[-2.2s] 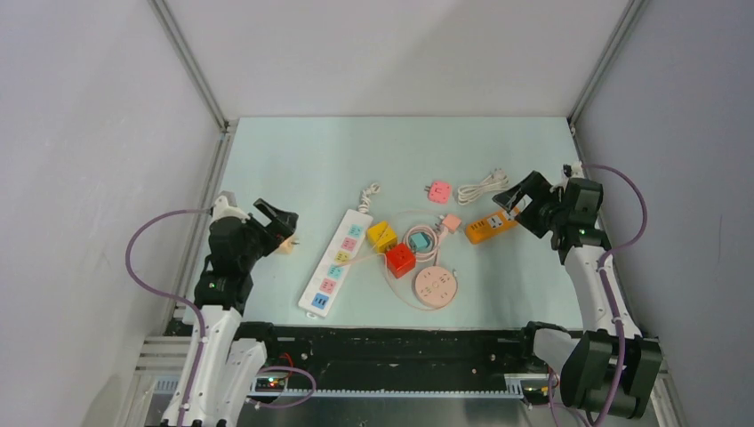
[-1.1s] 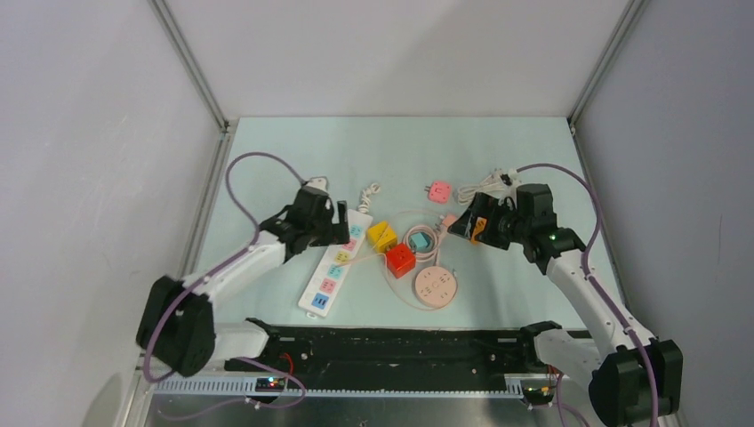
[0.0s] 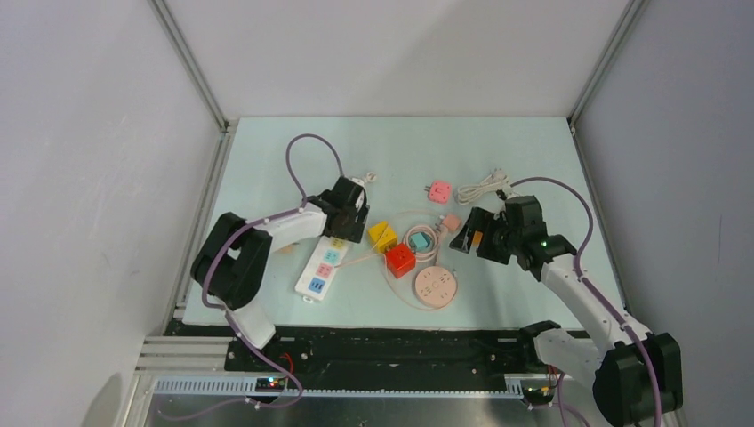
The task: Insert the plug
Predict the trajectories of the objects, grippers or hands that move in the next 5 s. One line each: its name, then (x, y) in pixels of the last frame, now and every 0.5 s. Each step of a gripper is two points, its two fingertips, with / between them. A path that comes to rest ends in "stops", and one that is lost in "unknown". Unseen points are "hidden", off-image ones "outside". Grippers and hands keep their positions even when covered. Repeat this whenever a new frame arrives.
white power strip: (332, 251) (333, 231) stops
beige cube plug adapter: (283, 243) (281, 241) (280, 239) (281, 239) (282, 239) (283, 239) (289, 239) (310, 227) (346, 209) (356, 212) (357, 211)
robot's left gripper: (329, 229)/(354, 235) (333, 208)/(356, 215) (321, 198)/(350, 200) (260, 232)/(286, 211) (257, 252)/(275, 226) (270, 250)/(286, 224) (270, 247)/(282, 231) (295, 223)/(313, 212) (342, 201)/(360, 192) (349, 207)/(366, 199) (349, 209)/(366, 200)
robot's right gripper: (451, 244)/(477, 252) (442, 254)/(469, 260) (440, 254)/(469, 259) (443, 254)/(472, 259) (443, 255)/(472, 259) (444, 256)/(473, 259) (443, 255)/(472, 258) (433, 254)/(460, 255) (377, 251)/(397, 244) (347, 232)/(368, 225) (339, 220)/(361, 213)

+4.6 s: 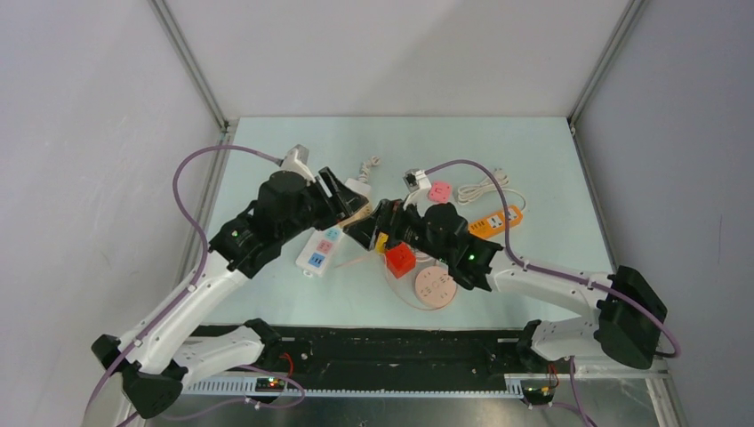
beige cube plug adapter: (356, 211) (357, 211) (357, 207) (380, 202) (386, 200) (385, 198) (384, 201) (384, 205) (374, 206) (352, 212) (330, 227)
robot's left gripper: (349, 208)/(366, 199) (349, 209)/(365, 200) (336, 204)/(362, 191) (324, 186)/(352, 182) (357, 191)/(373, 203) (373, 190)/(385, 204) (379, 198)/(388, 206) (377, 200)/(387, 206) (368, 194)/(382, 201) (339, 203)/(359, 211) (317, 223)/(335, 231)
robot's right gripper: (345, 227)/(366, 221) (339, 218)/(361, 212) (343, 219)/(358, 212) (376, 210)/(380, 199) (390, 212)/(379, 203) (386, 210)/(375, 203) (384, 213)/(374, 206) (380, 216)/(373, 209) (384, 224)/(384, 206) (400, 226)/(417, 208) (405, 235)/(425, 223)

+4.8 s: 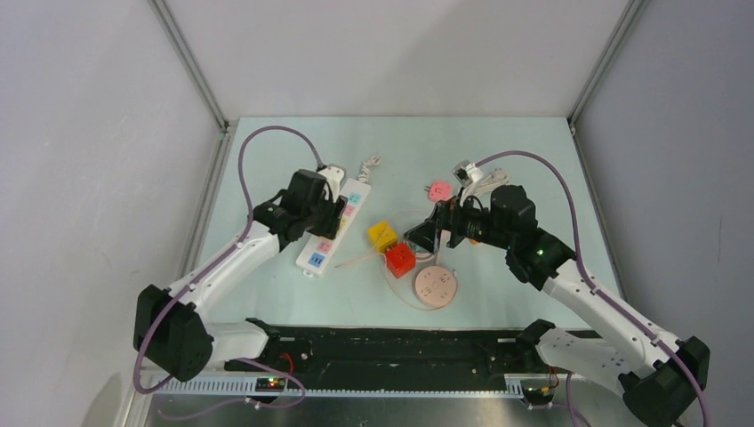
robot's left gripper: (319, 218)/(337, 226) (319, 228)/(336, 236) stops
robot's right gripper: (405, 234)/(424, 221) (404, 235)/(424, 225) (406, 238)/(426, 230) (406, 239)/(426, 232) stops

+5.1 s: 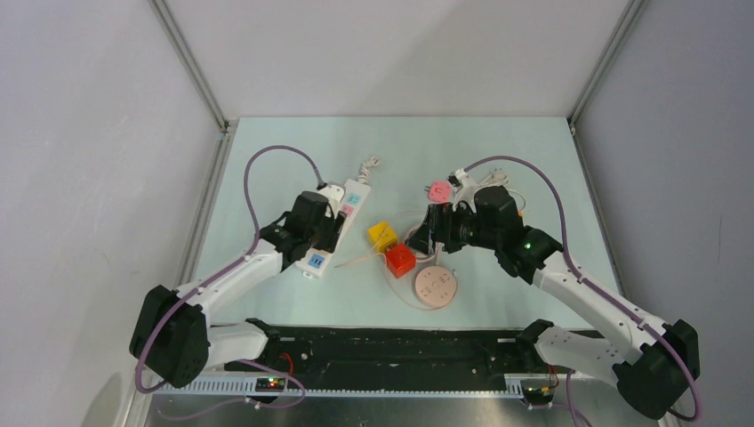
white power strip: (333, 228) (333, 228) (333, 228) (333, 228) (340, 229) (347, 227) (352, 224) stops
robot's left gripper: (316, 229)/(335, 237) (317, 227)/(335, 234) (317, 230)/(335, 237) (317, 231)/(335, 238) (324, 235)/(342, 241) (334, 233)/(353, 237) (340, 230)/(359, 232) (341, 236)/(360, 237) (345, 233)/(364, 234) (321, 219)/(355, 220) (323, 249)/(353, 247)

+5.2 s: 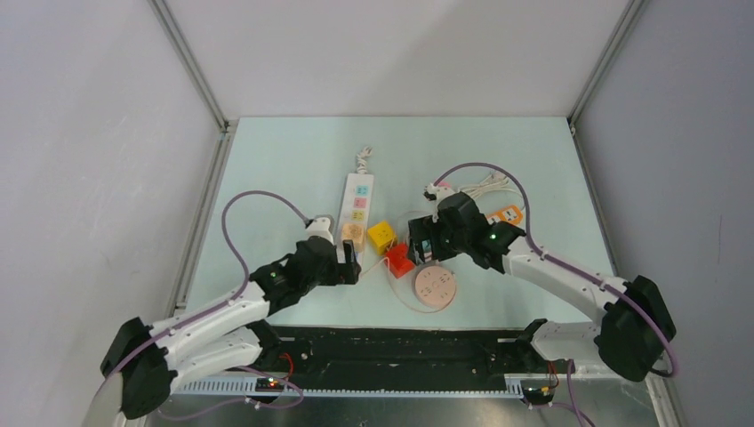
red cube plug adapter: (401, 259) (399, 261) (398, 260) (401, 249) (399, 240) (394, 237) (388, 234) (388, 235) (388, 239) (388, 243) (388, 245)
robot's left gripper: (328, 266)/(358, 266) (332, 267)/(362, 267) (335, 267)/(359, 266) (309, 266)/(332, 259) (304, 244)/(333, 234) (331, 219)/(354, 233) (355, 223)/(376, 244) (367, 221)/(387, 239) (377, 225)/(394, 245) (379, 233)/(394, 248) (379, 238)/(396, 255)
robot's right gripper: (408, 256)/(436, 247) (393, 266)/(419, 252) (393, 265)/(415, 253) (397, 254)/(416, 245) (401, 232)/(419, 226) (393, 231)/(402, 234) (392, 225)/(396, 242) (391, 225)/(394, 247) (390, 228)/(393, 248) (388, 235)/(397, 249) (389, 238)/(400, 251)

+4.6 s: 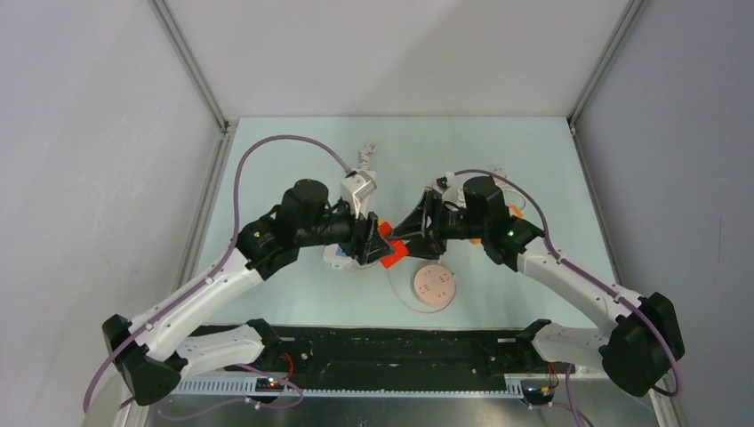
red cube plug adapter: (388, 243) (388, 246) (389, 249) (389, 250) (385, 248) (375, 237) (364, 218) (353, 199) stops
robot's left gripper: (380, 234)/(395, 250) (378, 239)/(396, 257) (379, 232)/(396, 249) (382, 236)/(397, 252) (382, 239)/(396, 253) (362, 219)/(380, 229) (348, 191)/(368, 195) (342, 189)/(361, 192) (345, 191)/(364, 193) (345, 194)/(364, 195) (344, 198)/(363, 199)
robot's right gripper: (389, 236)/(397, 250) (389, 238)/(400, 251) (387, 240)/(399, 252) (386, 241)/(398, 254) (384, 239)/(400, 255) (414, 212)/(428, 228) (435, 231)/(454, 240) (444, 245)/(464, 253) (445, 251)/(465, 260) stops

